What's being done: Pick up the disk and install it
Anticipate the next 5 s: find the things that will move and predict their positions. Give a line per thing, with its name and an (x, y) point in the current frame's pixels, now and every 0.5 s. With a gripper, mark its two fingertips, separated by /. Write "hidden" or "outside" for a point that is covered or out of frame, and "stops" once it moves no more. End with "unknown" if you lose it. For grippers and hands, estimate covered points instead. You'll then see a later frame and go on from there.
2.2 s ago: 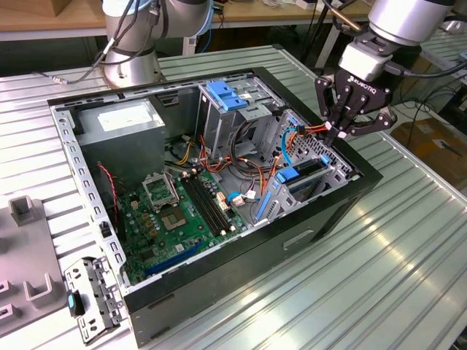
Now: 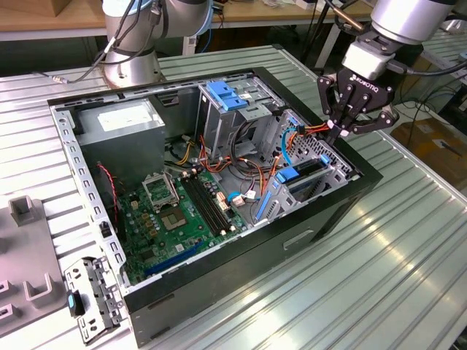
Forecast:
gripper: (333, 139)/(333, 139) (333, 137)/(334, 138) (334, 135)/(334, 135) (333, 130)/(333, 130) (332, 122)/(333, 122) stops

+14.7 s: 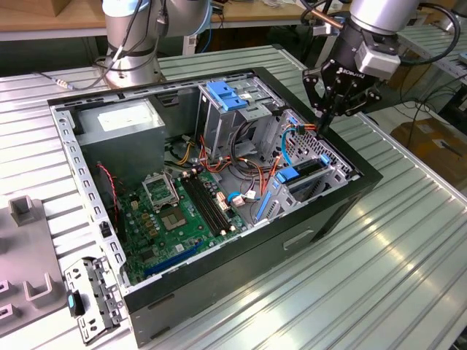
multicolored SATA power cable: (298, 131) (296, 132) (294, 133) (290, 134) (288, 135) stops
gripper: (320, 125)/(323, 126) (317, 126)/(320, 127) (314, 127)/(318, 128) (312, 128)/(316, 129) (310, 128)/(313, 129) stops

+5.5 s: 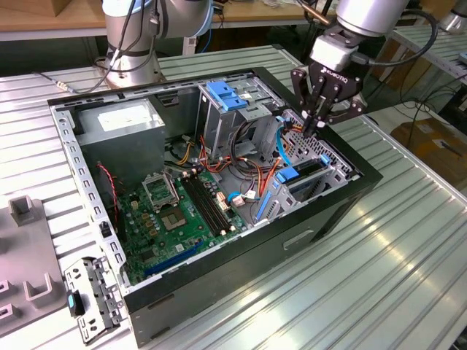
multicolored SATA power cable: (287, 131) (287, 132) (287, 133) (287, 133) (287, 133) (287, 133) (287, 133) (289, 135) (290, 137) (291, 140) (293, 142)
gripper: (308, 129)/(311, 131) (308, 129)/(311, 131) (308, 129)/(310, 131) (308, 129)/(310, 132) (308, 129)/(310, 132) (308, 129)/(310, 132) (307, 129)/(310, 132) (308, 131)/(310, 134) (315, 141)/(318, 143) (313, 144)/(316, 147) (313, 148)/(315, 150)

